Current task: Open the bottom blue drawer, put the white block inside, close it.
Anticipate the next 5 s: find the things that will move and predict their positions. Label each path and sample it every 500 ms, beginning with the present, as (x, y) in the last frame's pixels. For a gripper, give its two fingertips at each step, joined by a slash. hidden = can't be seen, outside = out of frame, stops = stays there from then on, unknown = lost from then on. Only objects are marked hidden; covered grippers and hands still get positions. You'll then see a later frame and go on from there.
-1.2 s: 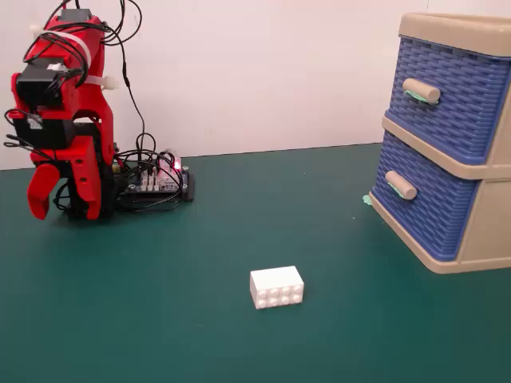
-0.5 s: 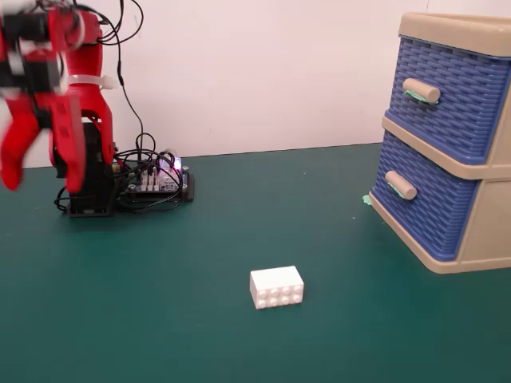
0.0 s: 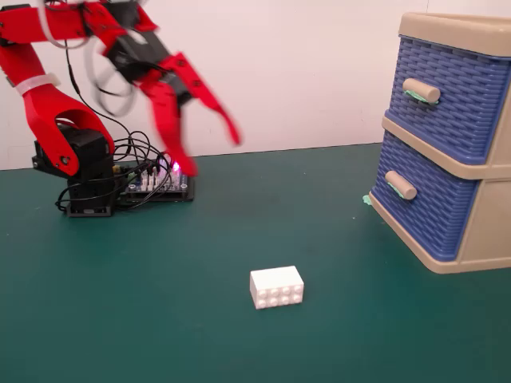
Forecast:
blue drawer: (454, 191) (454, 191) (454, 191) (454, 191) (426, 193) (398, 195) stops
gripper: (214, 173)/(244, 147) (340, 196)/(344, 161) (414, 196)/(410, 162) (418, 188)/(419, 173) (364, 209)/(367, 203) (278, 205)/(290, 186) (180, 195)/(224, 181) (185, 212)/(207, 197) (220, 206)/(223, 196) (308, 303)/(299, 281) (304, 316)/(303, 299)

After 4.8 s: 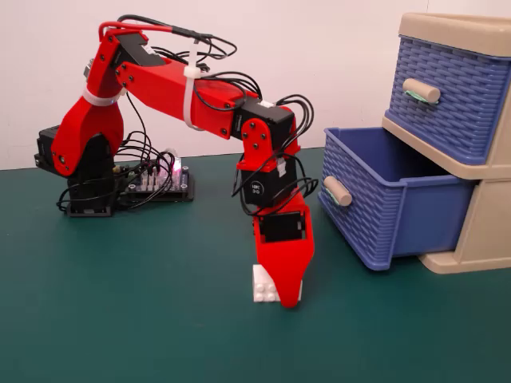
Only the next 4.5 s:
white block: (277, 283) (271, 277) (280, 123) (388, 118) hidden hidden hidden hidden hidden hidden
blue drawer: (398, 195) (398, 195) (398, 195) (398, 195) (398, 195) (398, 195) (434, 192) (454, 191) stops
gripper: (313, 322)/(306, 298) (298, 311)/(300, 298) (300, 141)/(319, 128) (409, 119)/(423, 103) (370, 83)/(394, 52) (307, 168)/(340, 154) (364, 190)/(390, 171) (392, 150)/(417, 123) (31, 186)/(77, 184) (53, 231)/(88, 227)

